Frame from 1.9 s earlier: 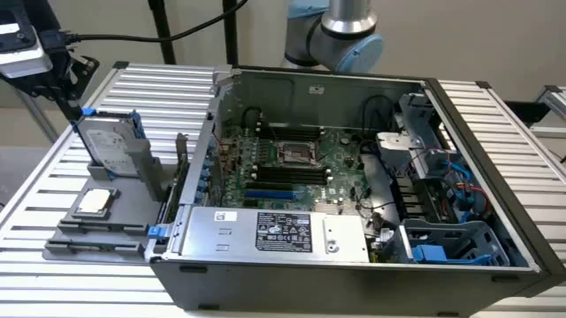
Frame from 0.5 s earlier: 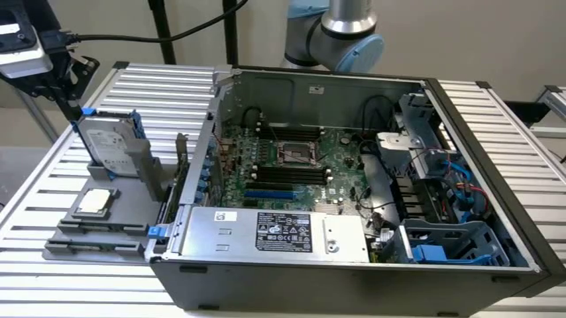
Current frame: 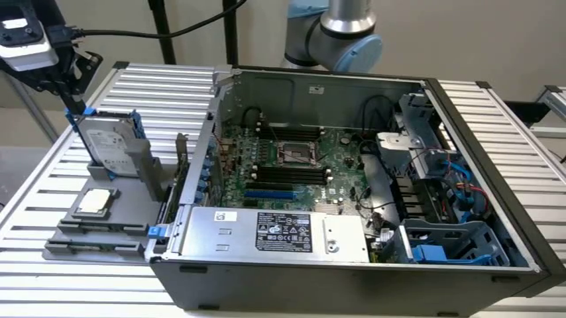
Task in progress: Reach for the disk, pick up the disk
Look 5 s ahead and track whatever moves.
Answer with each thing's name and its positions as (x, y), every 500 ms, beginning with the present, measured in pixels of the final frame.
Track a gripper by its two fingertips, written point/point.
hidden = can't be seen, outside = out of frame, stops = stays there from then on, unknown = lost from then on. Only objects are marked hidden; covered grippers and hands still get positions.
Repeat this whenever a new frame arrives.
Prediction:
gripper: (80, 112)/(80, 112) (77, 104)/(77, 104) (79, 100)/(79, 100) stops

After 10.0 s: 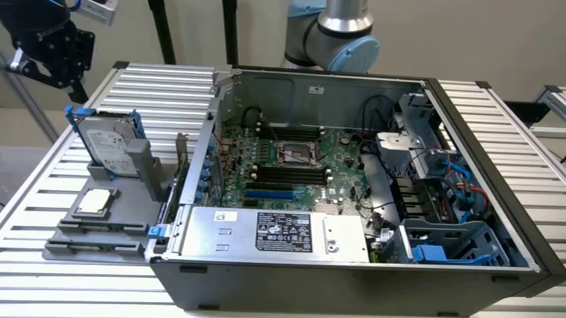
gripper: (81, 100)/(81, 100) (81, 100)/(81, 101) (81, 101)/(81, 101) (81, 101)/(81, 101) (82, 101)/(81, 102) (84, 98)/(78, 105) (87, 95)/(76, 109) (89, 97)/(77, 114) (92, 102)/(80, 119) (94, 106)/(82, 123) (95, 110)/(84, 127)

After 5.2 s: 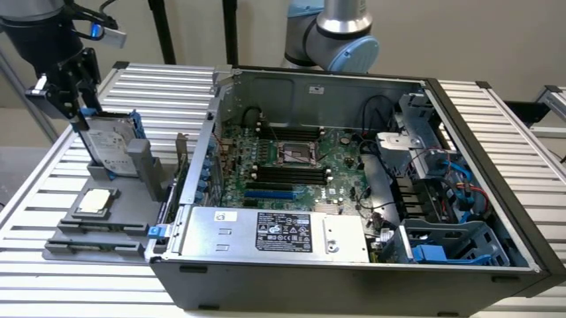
gripper: (96, 112)/(84, 128) (97, 115)/(85, 131) (98, 117)/(87, 134) (98, 118)/(87, 135) (98, 118)/(87, 135) (98, 119)/(88, 135) stops

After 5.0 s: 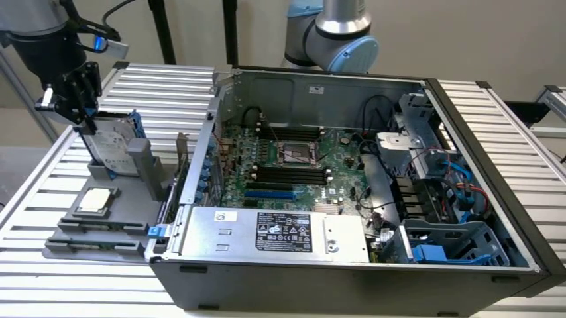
hard disk in blue caddy: (114, 145) (114, 145) (114, 145) (114, 145) (114, 145) (114, 145) (114, 145) (114, 145) (113, 140) (112, 133) (111, 125)
gripper: (97, 123)/(90, 133) (97, 124)/(91, 133) (96, 124)/(90, 133) (96, 125)/(90, 134) (96, 125)/(90, 134) (96, 125)/(90, 134) (96, 125)/(90, 134) (96, 125)/(90, 134) (95, 123)/(89, 132) (92, 117)/(86, 125) (89, 106)/(82, 115)

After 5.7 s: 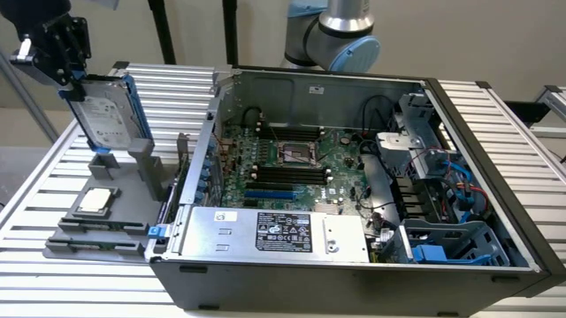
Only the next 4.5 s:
hard disk in blue caddy: (109, 114) (113, 102) (116, 90) (120, 78) (124, 66) (131, 55) (140, 46) (150, 40) (172, 39) (181, 41)
gripper: (86, 90)/(79, 99) (86, 76)/(80, 85) (89, 64)/(82, 73) (92, 51)/(86, 60) (97, 37)/(91, 46) (104, 24)/(98, 33) (114, 12)/(109, 20) (128, 2)/(123, 11) (144, 1)/(140, 10) (160, 4)/(157, 12)

